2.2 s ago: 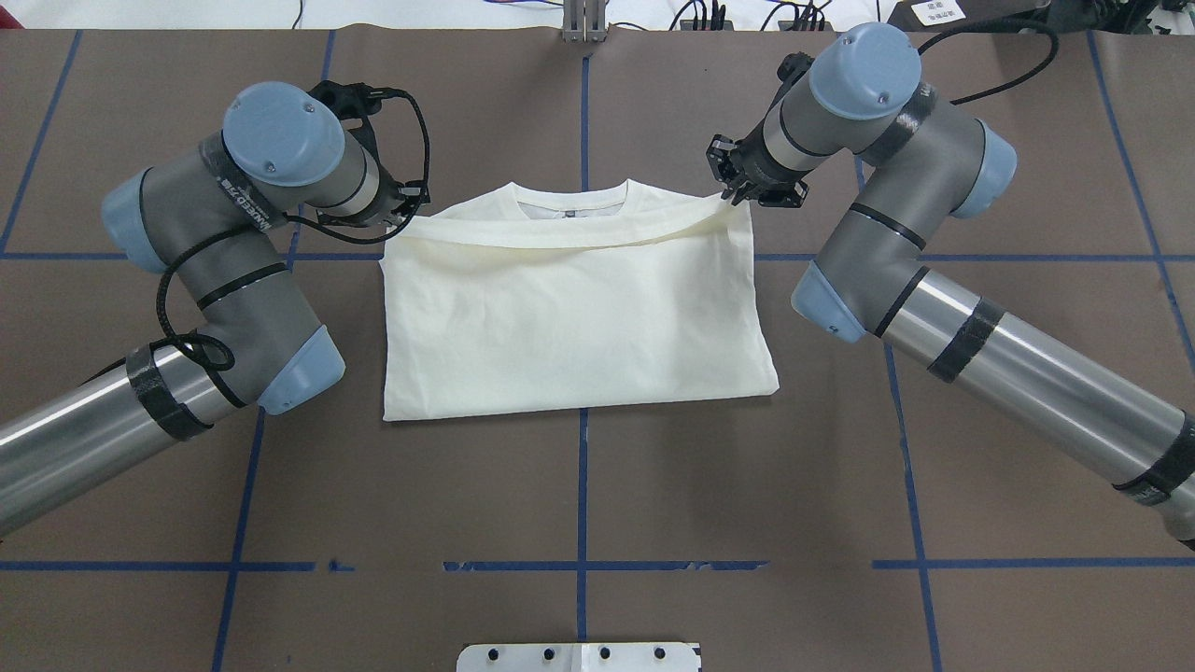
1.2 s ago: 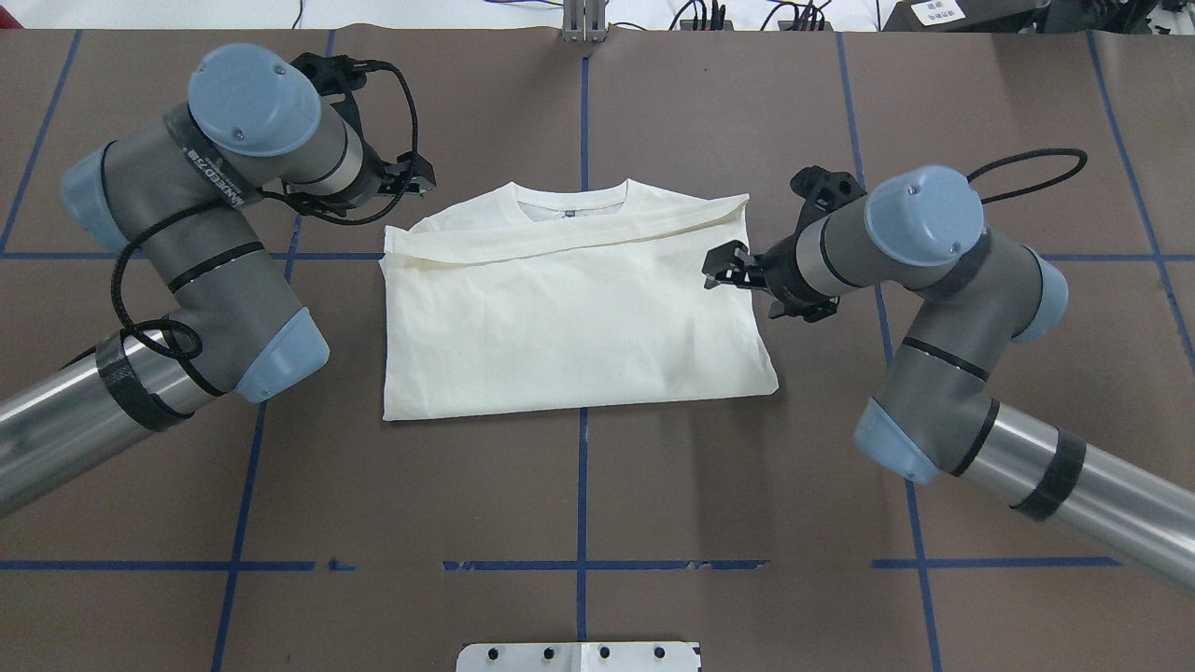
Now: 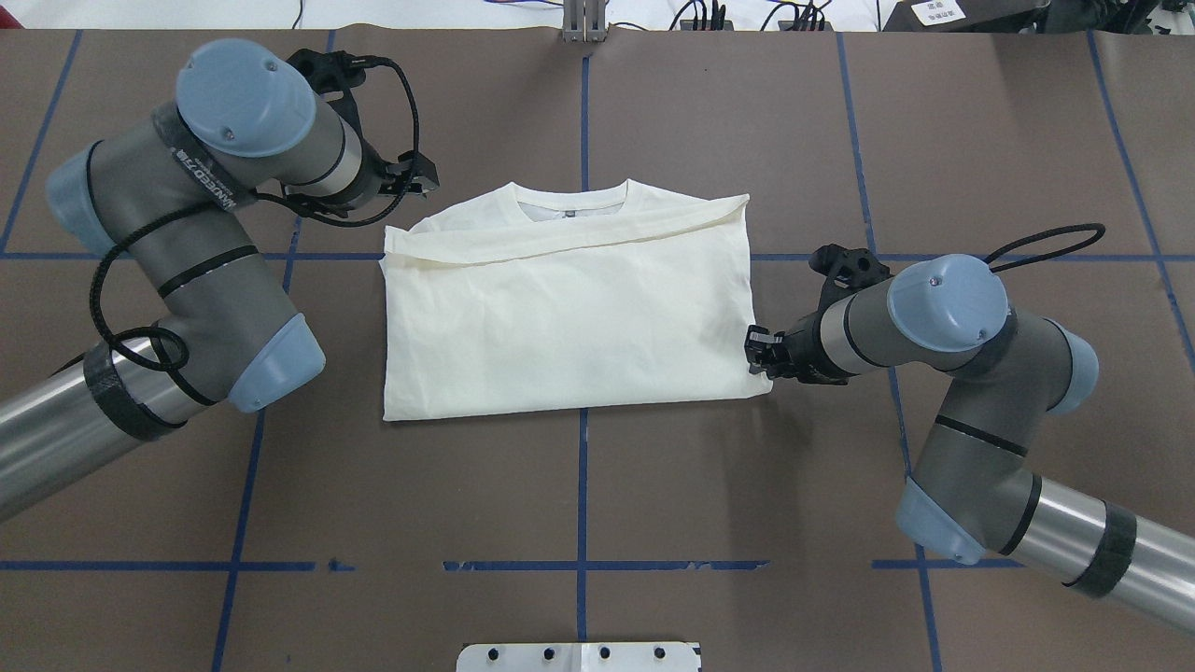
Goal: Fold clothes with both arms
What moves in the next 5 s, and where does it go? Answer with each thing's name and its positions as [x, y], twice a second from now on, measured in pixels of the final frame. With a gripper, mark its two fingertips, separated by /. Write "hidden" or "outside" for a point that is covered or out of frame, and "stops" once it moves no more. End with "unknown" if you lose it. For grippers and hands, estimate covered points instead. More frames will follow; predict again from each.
cream T-shirt: [575, 304] [607, 333] [656, 399] [683, 439] stops
robot's left gripper: [346, 209]/[417, 194] [347, 207]/[419, 192] [351, 218]/[423, 202] [398, 318]/[468, 295] [448, 429]/[509, 400] [440, 430]/[490, 407] [436, 433]/[484, 410] [441, 443]/[484, 423] [456, 437]/[473, 429] [463, 428]/[463, 428] [433, 441]/[471, 424]
robot's right gripper: [752, 367]/[767, 372] [795, 442]/[796, 443] [821, 590]/[822, 590] [782, 561]/[819, 573] [768, 432]/[833, 463] [758, 418]/[822, 449] [757, 416]/[821, 447] stops

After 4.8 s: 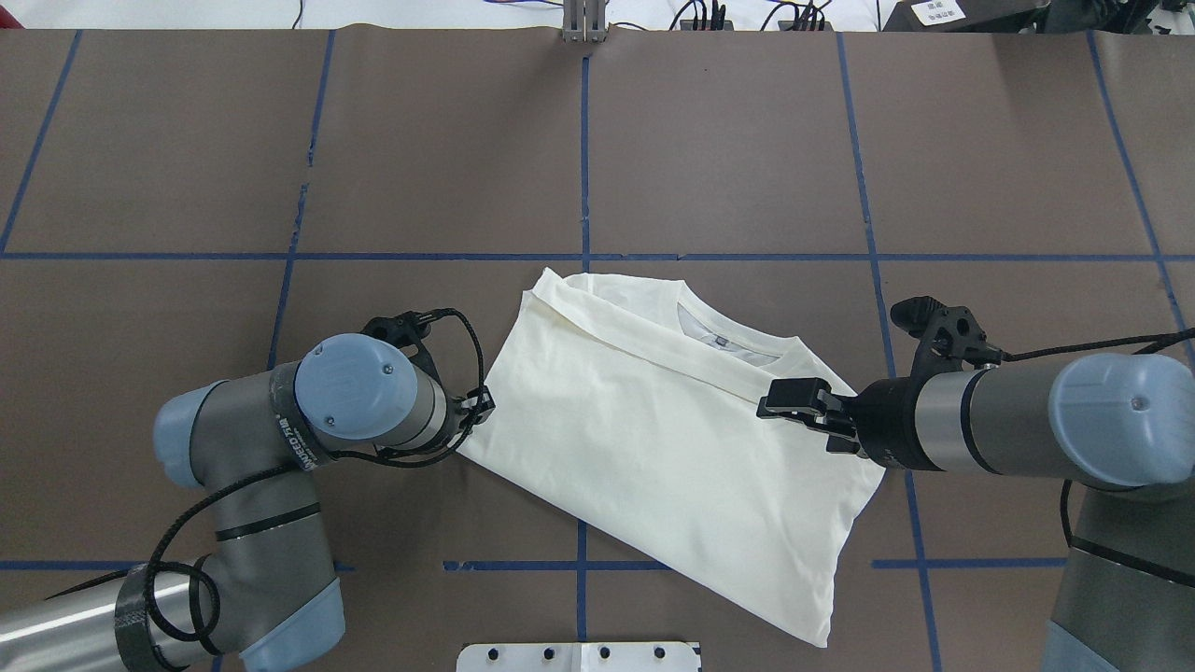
cream T-shirt: [683, 439] [683, 439] [683, 439] [682, 439] [680, 440] [656, 431] [603, 388] [586, 356] [577, 331] [573, 321] [573, 321]
robot's left gripper: [449, 433]/[461, 427] [419, 448]/[483, 419] [421, 450]/[483, 421] [448, 441]/[468, 431] [458, 437]/[461, 435] [440, 382]/[443, 380] [428, 272]/[430, 271] [467, 195]/[470, 194] [480, 163]/[483, 162] [465, 155]/[498, 147] [451, 176]/[514, 163]
robot's right gripper: [761, 409]/[825, 440] [761, 408]/[825, 440] [762, 408]/[826, 439] [764, 406]/[827, 438] [765, 405]/[829, 437] [766, 405]/[830, 437] [768, 400]/[832, 432] [771, 397]/[834, 430] [770, 397]/[834, 430] [773, 397]/[836, 428] [727, 390]/[797, 413]

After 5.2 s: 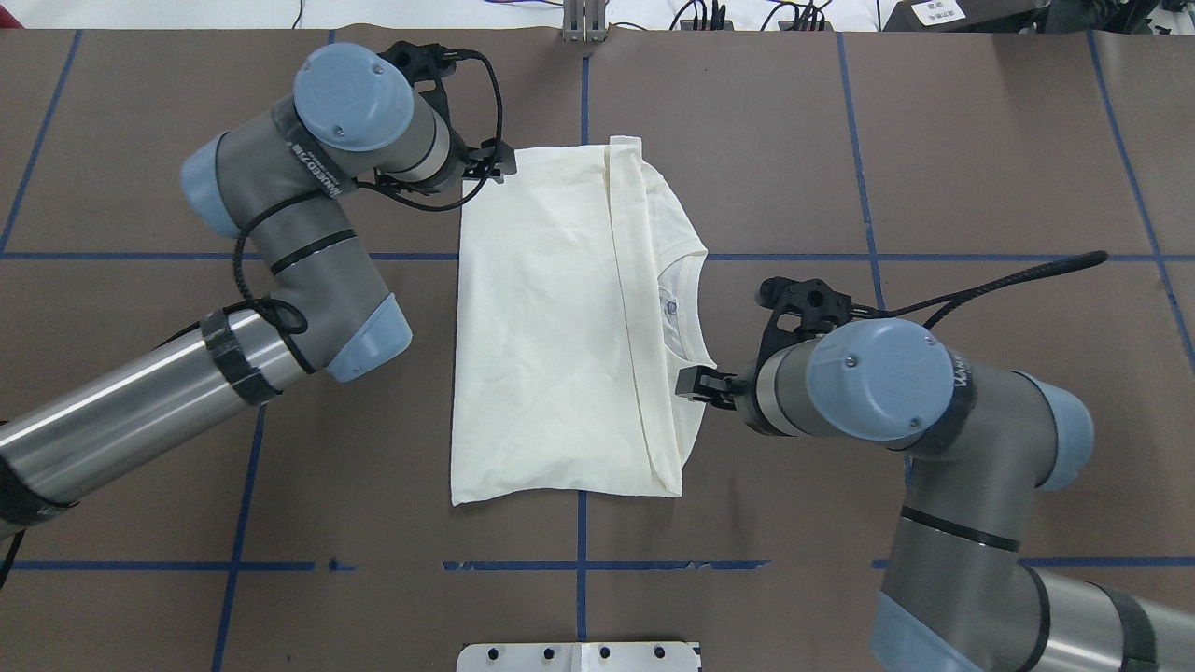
robot's left gripper: [426, 188]/[493, 177] [381, 229]/[455, 221] [385, 245]/[459, 237] [388, 248]/[462, 240] [391, 250]/[464, 242] [396, 258]/[470, 250] [410, 277]/[483, 267] [422, 295]/[494, 284] [419, 298]/[491, 289] [419, 382]/[486, 354] [444, 487]/[502, 442]
robot's right gripper: [693, 395]/[766, 412] [637, 445]/[710, 436] [647, 476]/[716, 453] [649, 485]/[716, 460] [656, 481]/[723, 457] [669, 458]/[737, 436] [698, 449]/[766, 428] [719, 433]/[789, 412] [691, 389]/[762, 369] [657, 378]/[730, 365] [653, 377]/[726, 369]

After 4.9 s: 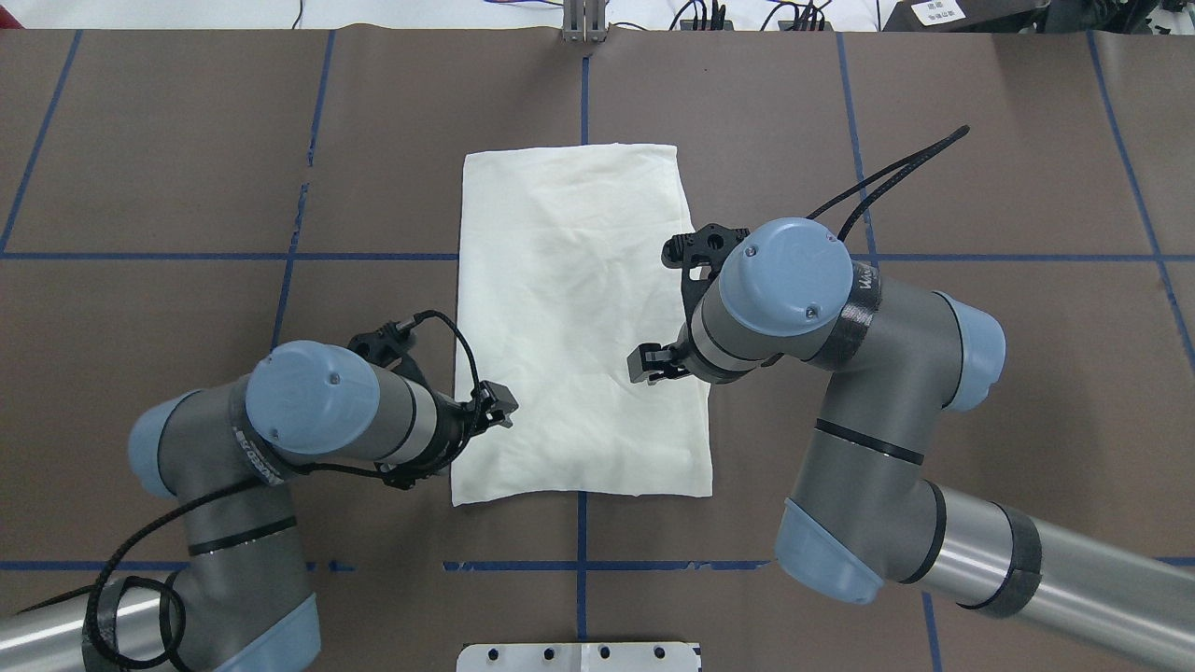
robot's left gripper: [445, 475]/[504, 431] [439, 503]/[494, 459] [446, 500]/[485, 469] [463, 501]/[488, 482] [472, 495]/[475, 493] stops
robot's right gripper: [652, 377]/[726, 368] [653, 377]/[726, 369] [653, 376]/[727, 368] [659, 377]/[732, 369] [660, 379]/[733, 372] [641, 419]/[712, 434] [645, 442]/[712, 462] [650, 445]/[716, 465] [659, 450]/[702, 463] [673, 448]/[679, 450] [671, 446]/[675, 447]

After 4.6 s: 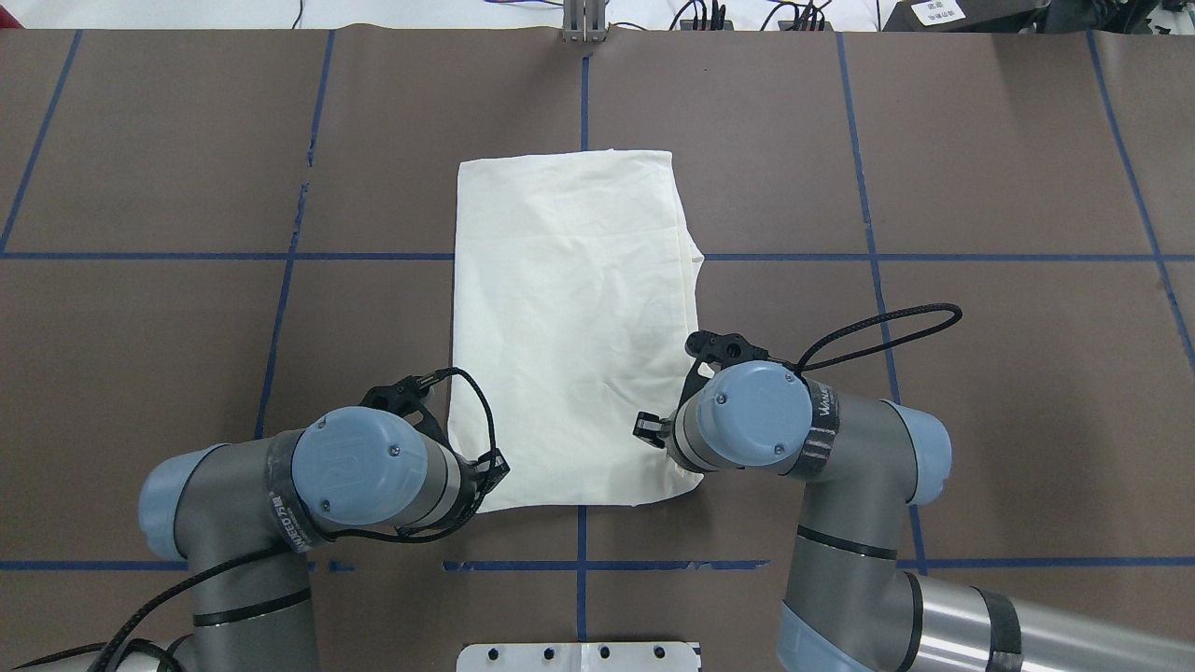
cream T-shirt: [575, 332] [575, 332] [570, 370] [561, 398] [558, 365] [557, 320] [548, 294] [545, 286] stops
robot's left gripper: [471, 498]/[474, 496] [470, 498]/[472, 496] [483, 561]/[486, 560] [488, 588]/[491, 587] [464, 461]/[468, 460] [439, 347]/[442, 345] [441, 279]/[444, 277] [434, 253]/[437, 252] [407, 240]/[442, 224] [346, 203]/[413, 182] [369, 243]/[436, 221]
robot's right gripper: [674, 446]/[677, 447] [671, 449]/[675, 450] [690, 475]/[694, 476] [692, 477]/[696, 478] [666, 377]/[670, 378] [644, 273]/[648, 275] [615, 228]/[619, 230] [608, 213]/[614, 215] [602, 173]/[650, 198] [576, 196]/[639, 227] [583, 207]/[648, 232]

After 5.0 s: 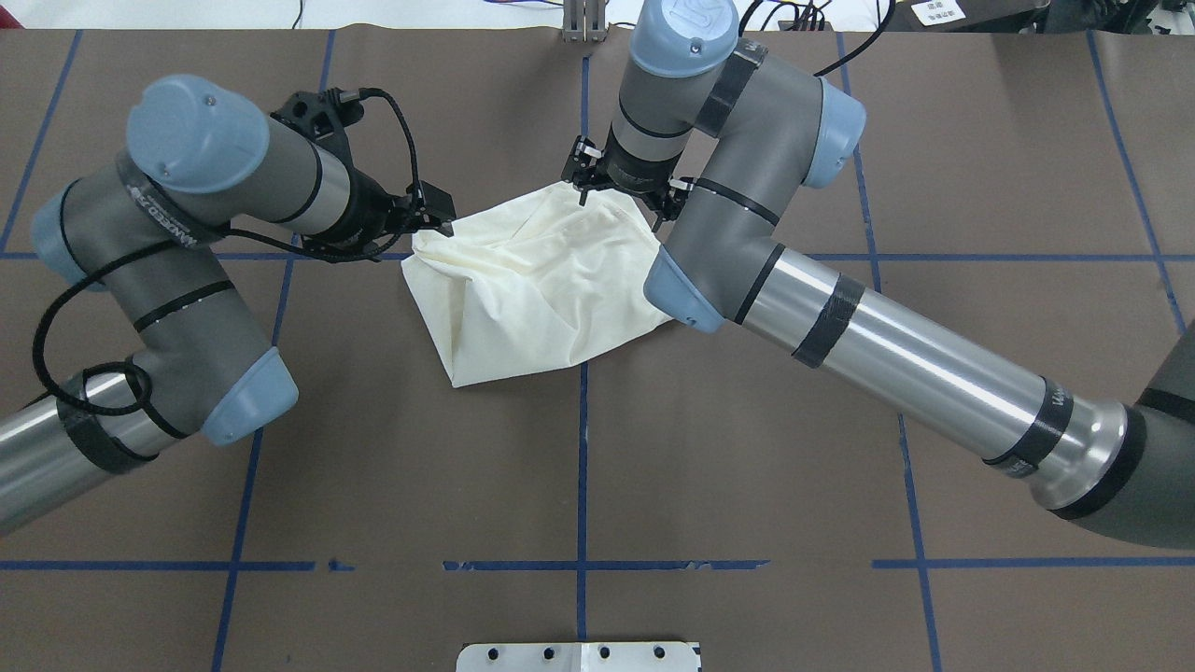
cream T-shirt: [545, 282] [545, 280] [545, 278] [545, 278] [547, 283] [548, 293] [546, 302] [544, 312] stops
robot's left gripper: [378, 251]/[444, 228] [439, 304]/[498, 281] [447, 293]/[502, 272] [474, 321]/[527, 302] [492, 348]/[546, 329] [514, 391]/[568, 370] [522, 424]/[576, 406] [490, 470]/[546, 454] [416, 448]/[470, 434] [248, 296]/[305, 290] [52, 196]/[124, 213]
robot's right gripper: [587, 203]/[653, 227] [648, 168]/[716, 188] [700, 154]/[769, 172] [723, 146]/[791, 163] [737, 141]/[806, 158] [751, 138]/[820, 153] [758, 137]/[827, 151] [766, 136]/[835, 149] [809, 153]/[879, 164] [936, 201]/[1010, 202] [1123, 255]/outside

